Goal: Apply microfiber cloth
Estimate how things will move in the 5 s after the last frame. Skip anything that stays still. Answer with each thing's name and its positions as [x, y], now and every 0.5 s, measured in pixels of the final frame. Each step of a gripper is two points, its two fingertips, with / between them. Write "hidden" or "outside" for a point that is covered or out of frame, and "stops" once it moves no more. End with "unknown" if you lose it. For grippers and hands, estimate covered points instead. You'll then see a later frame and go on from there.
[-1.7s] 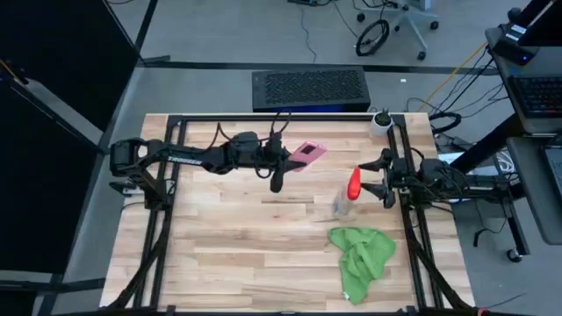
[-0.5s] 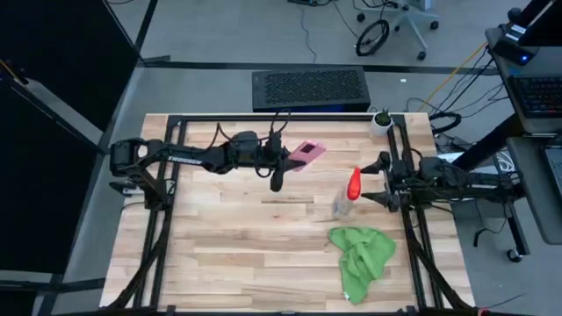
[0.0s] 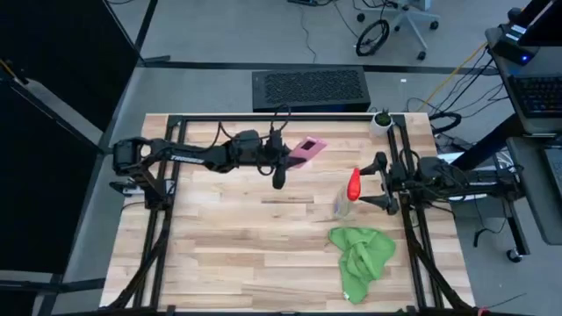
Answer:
phone in pink case: [306, 152] [322, 147] [341, 145] [348, 146] [350, 147] [349, 146] [343, 136] [341, 136] [325, 143] [301, 179] [290, 209]
left gripper: [306, 160]/[303, 156] [325, 155]/[321, 152] [342, 154]/[339, 150] [349, 155]/[346, 152] [350, 155]/[347, 152] [349, 153]/[346, 150] [344, 144]/[341, 141] [343, 144]/[338, 140] [326, 150]/[321, 145] [302, 184]/[299, 179] [289, 214]/[287, 210]
right gripper: [358, 198]/[357, 173] [347, 198]/[345, 173] [345, 198]/[342, 173] [345, 196]/[342, 174] [345, 194]/[343, 176] [346, 192]/[344, 175] [347, 186]/[346, 166] [349, 184]/[350, 163] [361, 174]/[361, 153] [364, 176]/[362, 154] [360, 185]/[357, 164]

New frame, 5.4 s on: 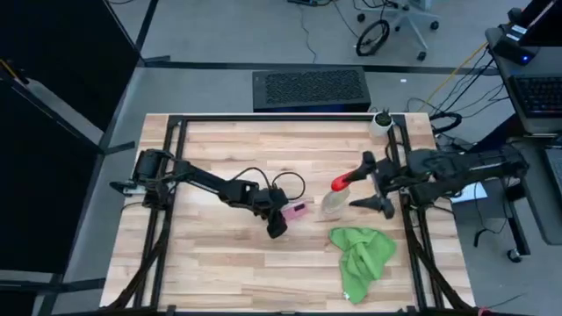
phone in pink case: [289, 213] [288, 208] [288, 206] [286, 203] [284, 198] stops
clear spray bottle with red nozzle: [337, 192] [334, 192] [333, 191] [333, 191] [332, 191] [332, 190] [331, 189] [332, 192] [332, 189] [332, 184] [332, 179]
left gripper: [288, 218]/[286, 213] [287, 213]/[285, 209] [286, 211]/[284, 207] [285, 209]/[283, 204] [283, 204]/[281, 199] [281, 202]/[280, 197] [280, 202]/[279, 197] [277, 206]/[275, 200] [275, 209]/[273, 198] stops
right gripper: [348, 204]/[342, 181] [339, 209]/[333, 186] [335, 211]/[329, 189] [335, 211]/[329, 189] [335, 210]/[329, 188] [336, 210]/[330, 187] [334, 205]/[331, 182] [342, 212]/[336, 189] [338, 221]/[332, 201] [331, 227]/[325, 212] [335, 237]/[330, 226]

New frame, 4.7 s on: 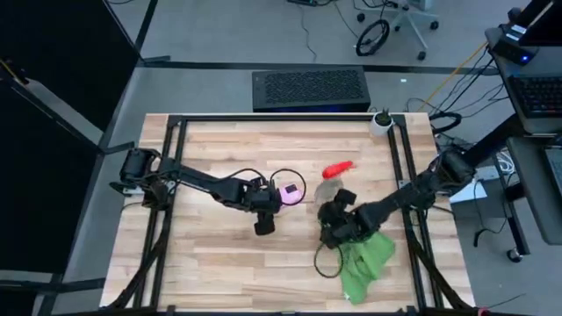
phone in pink case: [281, 198] [281, 198] [281, 198] [280, 201] [278, 204] [277, 208] stops
clear spray bottle with red nozzle: [332, 183] [333, 176] [333, 170] [334, 167] [334, 167] stops
green microfiber cloth: [361, 259] [361, 260] [361, 260] [344, 250] [317, 232] [289, 214] [286, 208] [288, 205] [289, 203] [287, 206] [285, 209]
left gripper: [273, 212]/[272, 193] [272, 210]/[270, 196] [270, 209]/[269, 198] [269, 210]/[268, 202] [269, 214]/[269, 206] stops
right gripper: [328, 230]/[322, 217] [340, 242]/[334, 231] [352, 253]/[346, 246] [341, 248]/[337, 242] [316, 231]/[313, 226] [290, 214]/[289, 210] [287, 208]/[286, 204] [289, 205]/[288, 201] [290, 203]/[289, 199] [288, 205]/[287, 201] [285, 207]/[285, 203]

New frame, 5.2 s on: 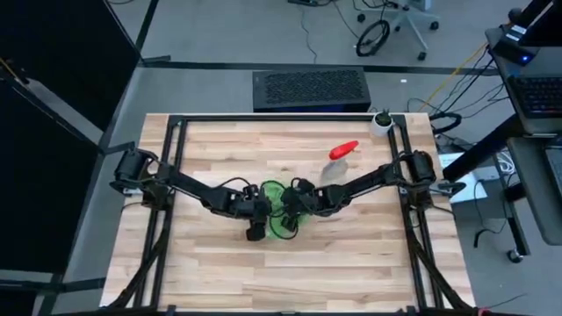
green microfiber cloth: [284, 210] [285, 213] [291, 212] [291, 206] [286, 203] [290, 209] [291, 220] [290, 213] [292, 212] [288, 217] [283, 222]
left gripper: [269, 214]/[270, 207] [269, 214]/[270, 207] [269, 214]/[270, 207] [270, 213]/[270, 206] [270, 213]/[270, 206] [268, 213]/[269, 205] [263, 209]/[264, 196] [266, 215]/[268, 203] [267, 212]/[269, 202] [274, 200]/[274, 192] [276, 202]/[276, 195]
right gripper: [284, 208]/[284, 204] [286, 213]/[285, 209] [290, 211]/[289, 207] [290, 205]/[289, 201] [285, 201]/[284, 196] [291, 206]/[290, 202] [290, 220]/[289, 216] [289, 215]/[288, 210] [290, 214]/[289, 209] [285, 217]/[285, 213] [281, 219]/[280, 215]

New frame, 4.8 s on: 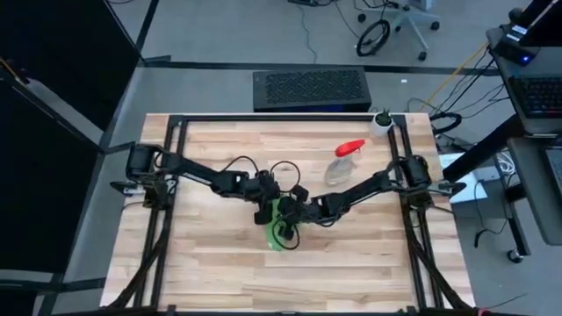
green microfiber cloth: [284, 219] [282, 225] [282, 225] [279, 221] [287, 217] [292, 223] [312, 227] [346, 230] [357, 233] [362, 236] [362, 236]
left gripper: [276, 202]/[276, 195] [276, 202]/[276, 195] [276, 201]/[276, 194] [276, 201]/[276, 194] [276, 202]/[276, 195] [275, 203]/[275, 196] [275, 203]/[275, 196] [274, 203]/[274, 194] [270, 207]/[272, 195] [266, 212]/[269, 197] [267, 215]/[269, 200]
right gripper: [280, 217]/[279, 212] [282, 222]/[281, 218] [283, 224]/[282, 219] [279, 217]/[278, 212] [285, 214]/[285, 209] [292, 223]/[291, 219] [313, 229]/[311, 225] [342, 235]/[339, 230] [330, 236]/[331, 226] [307, 235]/[313, 220] [297, 229]/[298, 215]

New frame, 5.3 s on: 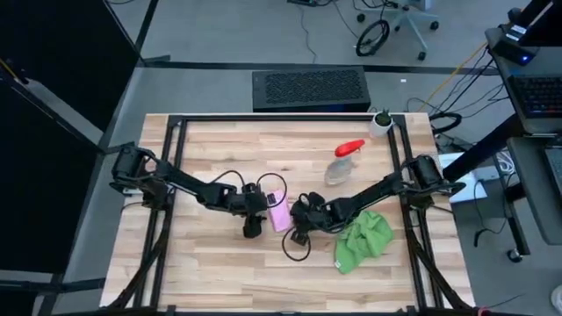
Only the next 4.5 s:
phone in pink case: [278, 211] [278, 211] [280, 211] [282, 211] [284, 211] [286, 211] [286, 206] [284, 199] stops
left gripper: [267, 218]/[270, 202] [268, 217]/[270, 201] [270, 217]/[271, 201] [273, 216]/[274, 201] [275, 216]/[276, 202] [273, 217]/[275, 201] [265, 214]/[266, 199] [256, 209]/[255, 196] stops
right gripper: [291, 226]/[290, 212] [292, 221]/[292, 206] [291, 217]/[290, 203] [288, 214]/[287, 203] [286, 210]/[283, 202] [287, 210]/[285, 203] [286, 208]/[285, 201] [282, 205]/[282, 198] [280, 205]/[280, 195] [278, 207]/[279, 191]

